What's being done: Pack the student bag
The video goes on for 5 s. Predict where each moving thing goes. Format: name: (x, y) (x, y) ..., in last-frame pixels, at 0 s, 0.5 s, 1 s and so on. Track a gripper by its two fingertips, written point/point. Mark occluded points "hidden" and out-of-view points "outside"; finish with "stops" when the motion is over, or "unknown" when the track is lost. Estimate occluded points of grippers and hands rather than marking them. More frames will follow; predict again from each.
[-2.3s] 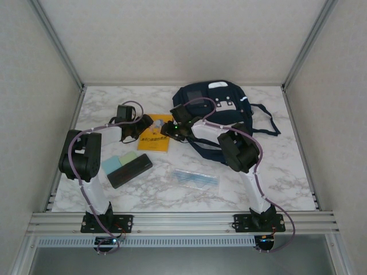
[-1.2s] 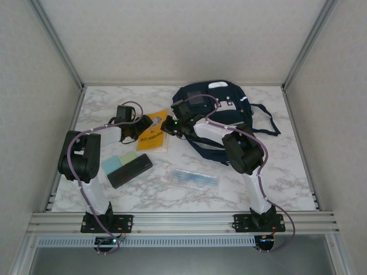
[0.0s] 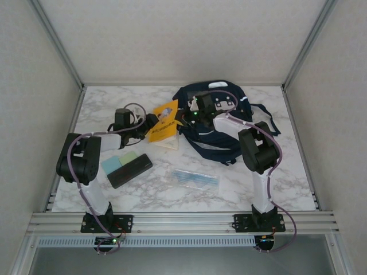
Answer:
yellow book: (165, 123) (168, 122) (171, 121) (163, 117) (151, 111) (141, 106) (182, 102) (223, 98) (256, 102) (268, 116) (279, 131)
left gripper: (158, 120)/(154, 125) (160, 121)/(156, 126) (162, 121)/(158, 126) (156, 118)/(153, 122) (149, 114)/(146, 118) (142, 110)/(139, 113) (164, 110)/(162, 114) (186, 109)/(184, 115) (205, 115)/(204, 120) (213, 127)/(210, 131) (220, 139)/(217, 142)
right gripper: (175, 117)/(178, 123) (180, 119)/(183, 124) (184, 120)/(188, 125) (176, 118)/(179, 127) (164, 115)/(166, 129) (153, 112)/(154, 131) (188, 110)/(190, 124) (224, 109)/(226, 117) (252, 114)/(254, 119) (260, 129)/(263, 132) (269, 144)/(272, 146)

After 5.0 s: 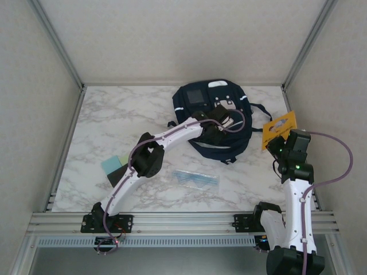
yellow book: (279, 131) (260, 128) (241, 126) (228, 124) (223, 123) (218, 122) hidden hidden hidden hidden hidden
navy backpack: (213, 119) (214, 118) (214, 116) (214, 115) (214, 116) (213, 117) (213, 117) (212, 116) (210, 116) (206, 115) (201, 115)
left gripper: (220, 139)/(217, 142) (219, 124)/(216, 127) (218, 109)/(216, 113) (217, 102)/(215, 106) (217, 102)/(215, 106) (216, 102)/(215, 106) (205, 105)/(202, 111) (191, 109)/(185, 117) (179, 112)/(172, 121) (175, 114)/(171, 120) (172, 115)/(169, 119)
right gripper: (269, 144)/(272, 146) (254, 140)/(257, 144) (239, 137)/(242, 141) (230, 132)/(233, 137) (227, 127)/(230, 132) (224, 121)/(227, 126) (225, 125)/(228, 130) (227, 132)/(230, 137) (227, 136)/(230, 142) (216, 131)/(219, 138) (206, 127)/(208, 134)

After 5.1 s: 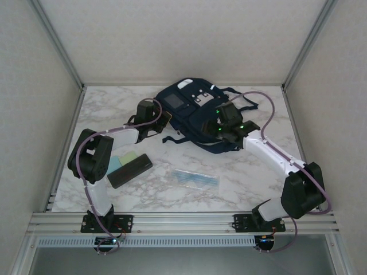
navy backpack: (200, 115) (201, 114) (201, 112) (200, 111) (199, 112) (199, 113) (202, 111) (196, 113) (196, 113) (194, 112) (191, 111)
left gripper: (171, 116)/(169, 119) (173, 116)/(170, 120) (173, 116)/(170, 120) (172, 115)/(169, 119) (170, 114)/(168, 118) (170, 112)/(168, 115) (176, 109)/(172, 114) (183, 131)/(175, 144) (183, 135)/(179, 140) (176, 130)/(174, 133) (167, 123)/(165, 127)
right gripper: (204, 126)/(206, 133) (181, 125)/(184, 131) (170, 128)/(174, 132) (176, 135)/(180, 137) (185, 143)/(191, 145) (197, 151)/(204, 152) (202, 150)/(207, 151) (184, 139)/(187, 147) (188, 148)/(191, 152) (202, 148)/(205, 149) (213, 145)/(217, 143)

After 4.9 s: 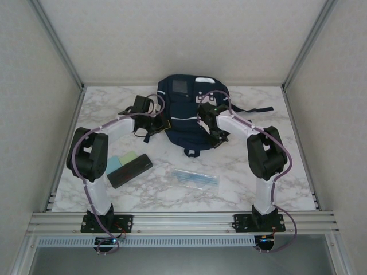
navy backpack: (193, 111) (184, 109) (178, 109) (178, 109) (179, 110) (180, 110) (183, 110) (183, 109) (180, 108) (180, 109) (181, 111)
left gripper: (170, 124)/(169, 128) (159, 119)/(152, 125) (167, 120)/(154, 137) (169, 132)/(165, 140) (173, 133)/(169, 138) (174, 132)/(171, 137) (173, 134)/(170, 138) (171, 131)/(169, 134) (171, 128)/(168, 132) (169, 129)/(166, 133) (171, 127)/(160, 136)
right gripper: (214, 147)/(218, 144) (207, 137)/(210, 138) (185, 137)/(189, 140) (182, 139)/(185, 142) (192, 139)/(195, 141) (197, 137)/(200, 139) (206, 137)/(209, 139) (216, 123)/(219, 124) (212, 117)/(215, 120) (218, 111)/(220, 116) (218, 108)/(219, 114)

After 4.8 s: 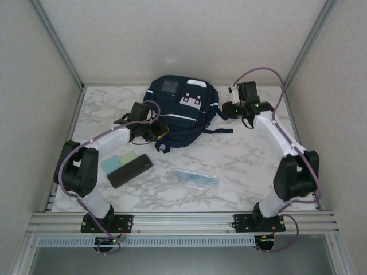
left gripper: (168, 130)/(165, 134) (173, 125)/(156, 139) (170, 127)/(154, 139) (168, 125)/(155, 137) (168, 119)/(153, 131) (166, 116)/(149, 126) (169, 122)/(152, 132) (176, 127)/(162, 136) (186, 128)/(176, 136) (193, 132)/(185, 138) (192, 143)/(186, 144)
right gripper: (223, 108)/(224, 113) (211, 107)/(212, 113) (204, 103)/(206, 109) (199, 108)/(201, 114) (210, 124)/(214, 128) (218, 118)/(221, 122) (218, 109)/(221, 113) (215, 113)/(217, 117) (209, 124)/(212, 128) (205, 133)/(207, 137) (203, 133)/(206, 137)

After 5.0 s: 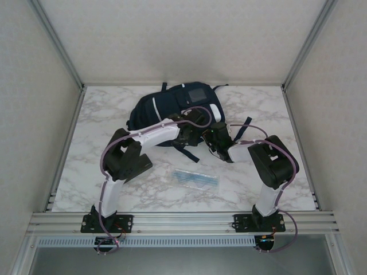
navy backpack: (177, 115) (177, 114) (176, 114) (176, 114) (175, 114) (177, 113) (180, 113) (183, 112) (185, 112) stops
left gripper: (192, 143)/(186, 144) (193, 143)/(188, 144) (189, 143)/(184, 143) (184, 143)/(180, 143) (177, 140)/(172, 140) (170, 139)/(165, 138) (170, 135)/(165, 135) (176, 127)/(172, 129) (181, 125)/(178, 128) (182, 127)/(179, 129) (179, 129)/(176, 132)
right gripper: (203, 133)/(206, 137) (203, 133)/(205, 137) (202, 133)/(205, 137) (201, 133)/(204, 137) (200, 133)/(203, 137) (202, 132)/(205, 136) (208, 125)/(212, 132) (216, 112)/(222, 124) (201, 116)/(207, 127) (190, 122)/(194, 130) (192, 124)/(194, 128)

